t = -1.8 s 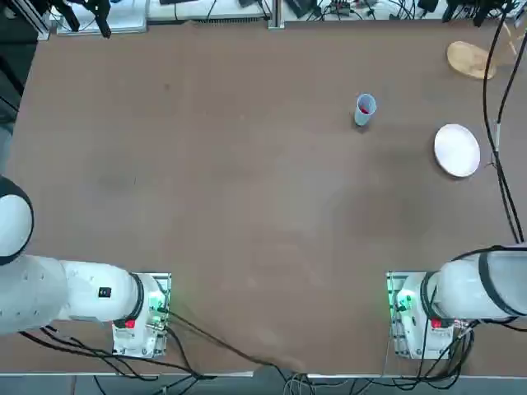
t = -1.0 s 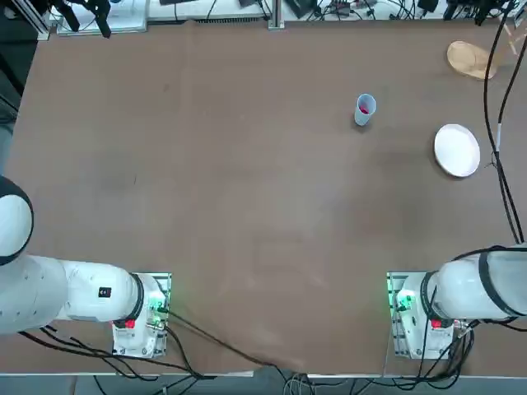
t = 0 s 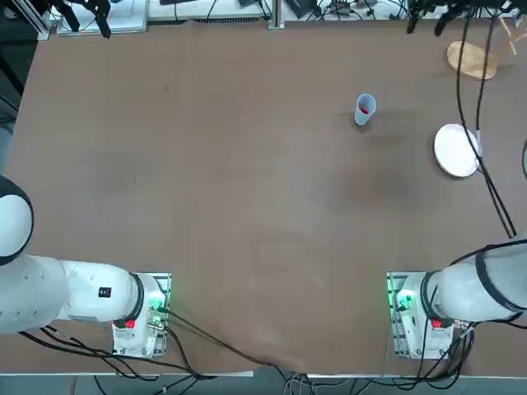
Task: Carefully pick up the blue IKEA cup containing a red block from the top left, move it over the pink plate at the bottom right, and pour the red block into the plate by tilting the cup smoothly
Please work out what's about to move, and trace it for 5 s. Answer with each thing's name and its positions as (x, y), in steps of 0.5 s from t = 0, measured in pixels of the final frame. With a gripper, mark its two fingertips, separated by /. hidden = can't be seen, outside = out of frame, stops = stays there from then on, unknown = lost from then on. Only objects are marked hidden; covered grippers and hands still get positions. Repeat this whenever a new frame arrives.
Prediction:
right gripper: (409, 32)/(437, 35) (389, 49)/(414, 53) (368, 66)/(391, 70) (356, 79)/(378, 83) (353, 89)/(375, 93) (351, 95)/(372, 99) (349, 99)/(370, 102) (347, 102)/(368, 105) (347, 105)/(366, 108) stops

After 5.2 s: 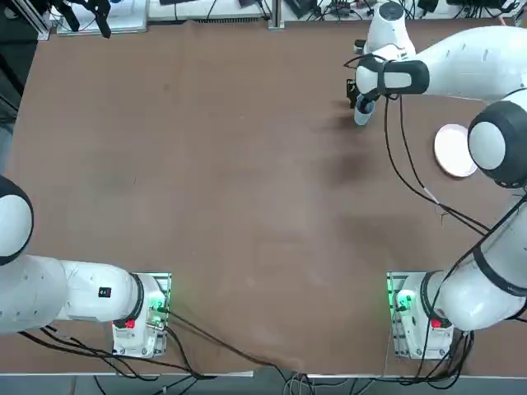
blue cup: (364, 109) (366, 110) (367, 111) (372, 111) (385, 105) (401, 94) (429, 97) (450, 107) (452, 115) (455, 123) (455, 131)
red block: (363, 111) (365, 110) (367, 110) (372, 109) (385, 103) (401, 91) (429, 94) hidden hidden hidden hidden
right gripper: (352, 108)/(362, 109) (356, 108)/(362, 109) (358, 109)/(363, 108) (362, 108)/(367, 107) (374, 101)/(378, 100) (390, 91)/(394, 89) (417, 94)/(422, 92) (439, 103)/(444, 101) (444, 108)/(449, 108) (450, 114)/(454, 114) (453, 120)/(456, 122)

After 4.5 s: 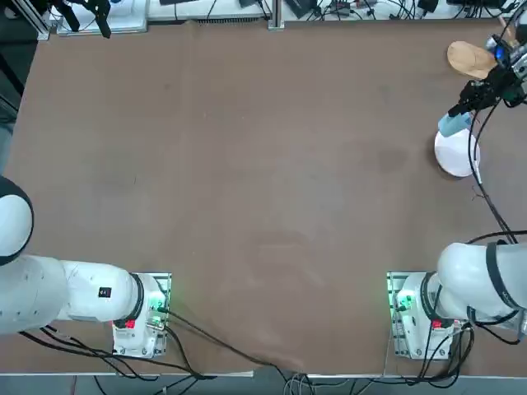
blue cup: (455, 123) (455, 131) (456, 138) (456, 145) (457, 142) (458, 139) (461, 137) (464, 136) (465, 135) (459, 133) (455, 114)
right gripper: (450, 114)/(454, 114) (453, 120)/(456, 122) (456, 127)/(459, 129) (459, 133)/(462, 137) (462, 131)/(464, 135) (465, 130)/(466, 134) (469, 129)/(470, 133) (474, 128)/(475, 132) (476, 127)/(477, 131) (467, 126)/(469, 130) (460, 103)/(462, 106)

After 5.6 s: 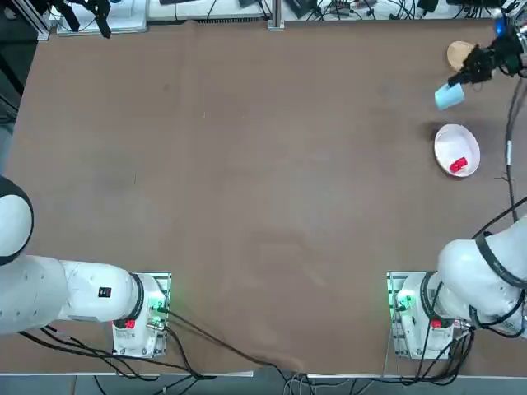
blue cup: (450, 95) (445, 90) (435, 83) (408, 81) (389, 83) (379, 90) (369, 97) (363, 100) stops
right gripper: (448, 81)/(451, 84) (438, 77)/(442, 79) (425, 73)/(430, 73) (397, 72)/(402, 71) (378, 75)/(383, 74) (369, 82)/(374, 82) (360, 89)/(365, 90) (355, 92)/(362, 95) (353, 91)/(363, 96) (358, 77)/(368, 84) (378, 58)/(393, 64)

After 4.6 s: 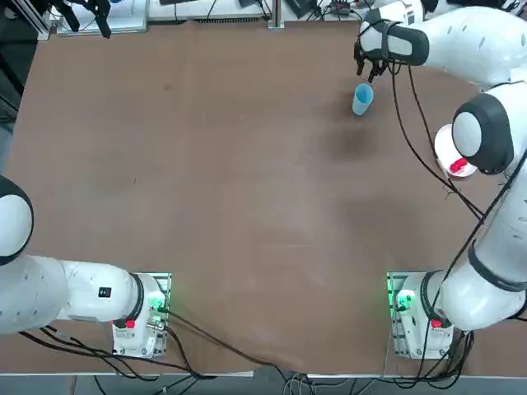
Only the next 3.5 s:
right gripper: (359, 74)/(370, 81) (384, 53)/(401, 58) (409, 32)/(433, 35) (430, 17)/(458, 20) (440, 16)/(469, 21) (444, 19)/(474, 25) stops

